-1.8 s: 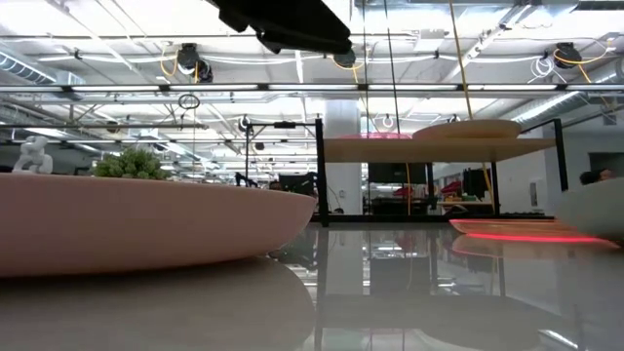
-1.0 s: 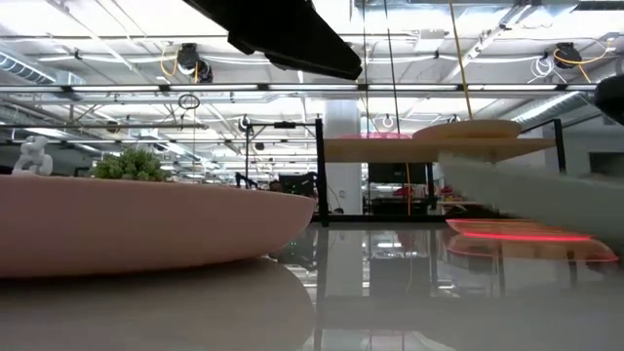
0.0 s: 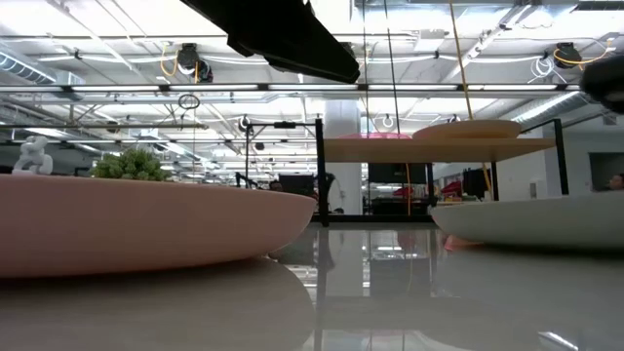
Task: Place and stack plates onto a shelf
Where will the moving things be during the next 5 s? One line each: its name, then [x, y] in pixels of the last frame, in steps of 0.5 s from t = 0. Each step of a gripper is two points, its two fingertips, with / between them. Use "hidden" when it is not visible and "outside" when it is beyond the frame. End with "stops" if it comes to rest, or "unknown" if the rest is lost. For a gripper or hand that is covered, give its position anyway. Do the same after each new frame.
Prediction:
white plate: [548, 222] [528, 88] [512, 59] [466, 33] [445, 37] [451, 53] [458, 75] [464, 98] [468, 117] [468, 120] [467, 123]
robot's right gripper: outside outside [595, 42]/[595, 42] [507, 20]/[507, 20] [473, 34]/[473, 34] [473, 50]/[473, 50] [476, 69]/[476, 69] [478, 103]/[478, 103] [477, 114]/[477, 114] [475, 117]/[474, 116] [476, 107]/[473, 105]

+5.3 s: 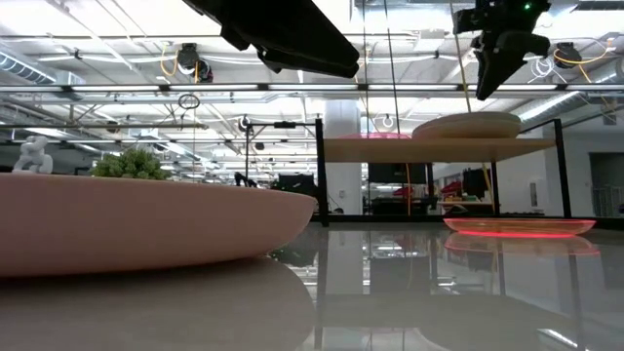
translucent magenta plate: hidden hidden hidden hidden hidden hidden hidden hidden hidden [45, 130] [144, 96]
pale pink plate: [137, 223] [137, 223] [137, 223] [137, 223] [137, 223] [137, 223] [138, 224] [145, 224] stops
robot's left gripper: [354, 70]/[352, 59] [299, 85]/[292, 74] [117, 146]/[88, 142] outside outside outside outside outside outside [74, 120]/[72, 120] [223, 34]/[222, 33]
robot's right gripper: [479, 99]/[477, 98] [476, 76]/[476, 76] [473, 58]/[473, 59] [491, 55]/[489, 56] [492, 53]/[490, 54] stops

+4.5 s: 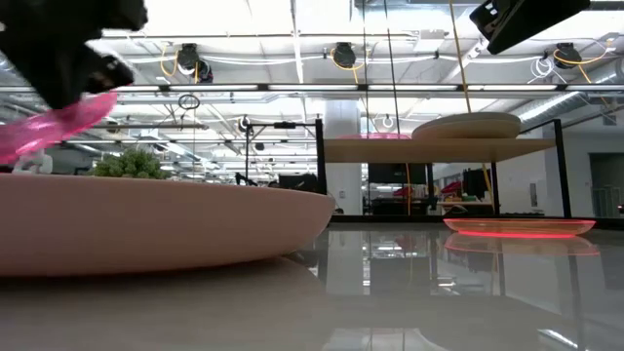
translucent magenta plate: [45, 130] [144, 96] [244, 61] [343, 27] [367, 50] [375, 66] [372, 78] [369, 91] [369, 103] [371, 114] [373, 126]
robot's left gripper: [74, 120]/[72, 120] [223, 34]/[222, 33] [285, 18]/[286, 17] [306, 32]/[306, 31] [336, 49]/[336, 48] [336, 53]/[337, 53] [339, 78]/[340, 78] [334, 94]/[334, 94] [328, 101]/[328, 101] [335, 105]/[336, 105] [332, 109]/[336, 107]
robot's right gripper: [490, 51]/[489, 52] [489, 50]/[488, 51] [489, 50]/[488, 51] [489, 50]/[488, 51] [489, 42]/[488, 42] [507, 24]/[506, 25] [503, 26]/[502, 27] [504, 26]/[502, 27] [504, 26]/[502, 27] [508, 27]/[507, 27] [510, 26]/[508, 26]

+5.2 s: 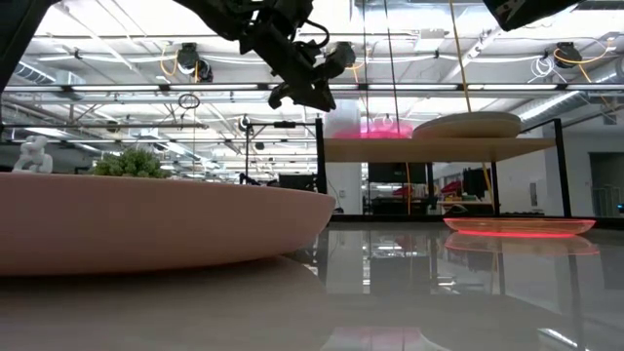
pale pink plate: [149, 223] [149, 223] [149, 223] [149, 223] [149, 223] [149, 223] [149, 223] [149, 223] [156, 203] [203, 223] [267, 152]
robot's left gripper: [331, 110]/[336, 107] [341, 93]/[346, 91] [329, 65]/[332, 63] [310, 39]/[311, 35] [240, 115]/[239, 114] [161, 130]/[155, 126] [155, 132]/[149, 128] [157, 131]/[152, 127] [162, 130]/[157, 127] [168, 129]/[164, 127] [183, 125]/[180, 124]
robot's right gripper: [510, 25]/[508, 26] [513, 34]/[512, 34] [504, 63]/[503, 63] [461, 99]/[460, 99] [399, 126]/[398, 126] [375, 140]/[373, 140] [336, 168]/[329, 167] [361, 186]/[327, 179] [349, 235]/[321, 221] [333, 233]/[331, 232] [351, 153]/[350, 153]

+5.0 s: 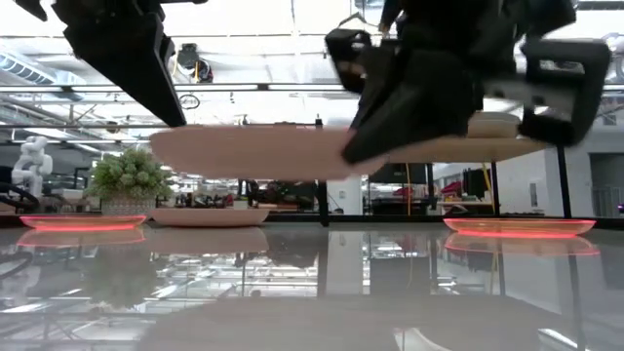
pale pink plate: [267, 152] [317, 109] [367, 67] [393, 53] [409, 64] [431, 84] [446, 100] [459, 113] [460, 115] [464, 114] [467, 117]
robot's left gripper: [183, 125]/[180, 124] [206, 110]/[207, 111] [210, 107]/[211, 108] [225, 98]/[226, 98] [229, 99]/[232, 98] stops
robot's right gripper: [351, 153]/[350, 153] [403, 95]/[403, 95] [414, 38]/[414, 38] [412, 42]/[412, 42] [415, 48]/[415, 48] [427, 79]/[427, 79] [442, 103]/[442, 103] [444, 113]/[444, 113] [445, 113]/[445, 113] [450, 113]/[450, 112] [455, 96]/[456, 96]

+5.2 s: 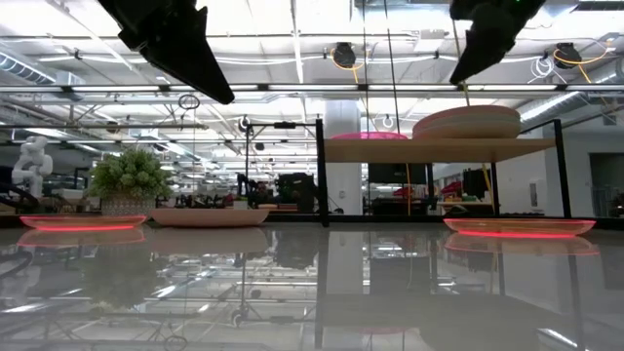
translucent orange plate: [83, 222] [83, 222] [83, 222] [83, 222] [83, 222] [83, 222] [83, 222] [84, 222] [85, 217] [120, 187] [163, 151]
robot's left gripper: [230, 100]/[232, 100] [153, 146]/[154, 148] [77, 199]/[81, 204] [83, 202]/[90, 214] [85, 211]/[92, 227] [92, 221]/[94, 230] [94, 223]/[94, 230] [98, 223]/[99, 227] [97, 221]/[97, 221] [114, 196]/[114, 196] [151, 156]/[151, 156]
robot's right gripper: [451, 82]/[452, 83] [449, 77]/[445, 81] [467, 66]/[458, 70] [455, 53]/[447, 57] [458, 56]/[450, 60] [458, 56]/[450, 60] [458, 55]/[450, 59] [458, 56]/[450, 60] [458, 55]/[450, 59] [458, 55]/[450, 59] [463, 62]/[455, 66]

